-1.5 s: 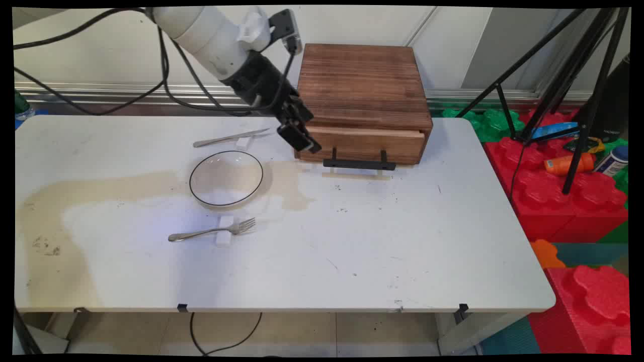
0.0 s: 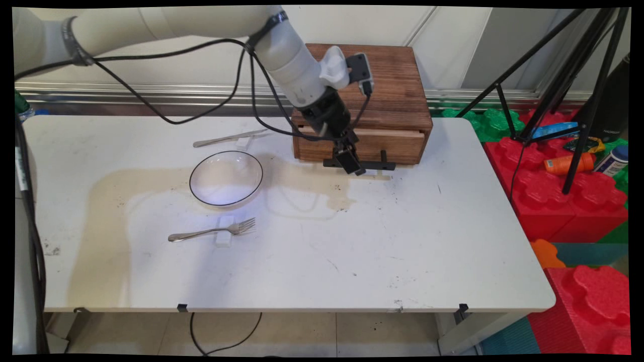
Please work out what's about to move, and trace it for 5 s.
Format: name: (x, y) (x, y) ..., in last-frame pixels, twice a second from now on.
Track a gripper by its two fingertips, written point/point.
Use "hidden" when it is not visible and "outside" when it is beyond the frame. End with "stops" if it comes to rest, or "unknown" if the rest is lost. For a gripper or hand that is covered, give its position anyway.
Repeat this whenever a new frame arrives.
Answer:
wooden drawer with black handle: (359, 111) (359, 111) (359, 111) (359, 111) (359, 117) (360, 125) (360, 134) (361, 142) (361, 150) (361, 161) (362, 172)
black robot gripper: (359, 173)/(354, 141) (365, 181)/(360, 149) (371, 189)/(366, 157) (370, 194)/(365, 163) (369, 203)/(364, 171) (365, 216)/(361, 184) (363, 231)/(359, 196) (363, 245)/(359, 209) (361, 260)/(357, 221) (360, 278)/(356, 237) (359, 299)/(355, 255)

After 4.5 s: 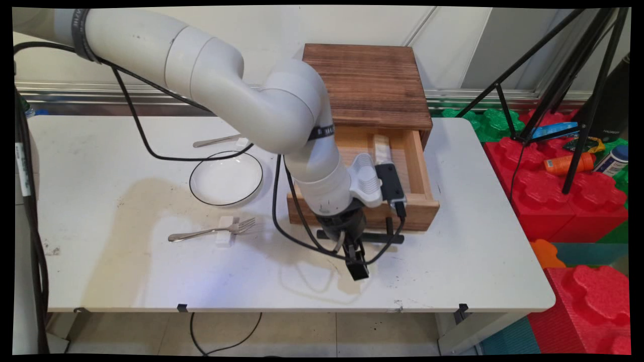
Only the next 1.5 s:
wooden drawer with black handle: (361, 160) (362, 172) (363, 181) (363, 186)
black robot gripper: (360, 277)/(356, 235) (360, 298)/(355, 254) (358, 315)/(354, 269) (357, 324)/(353, 277)

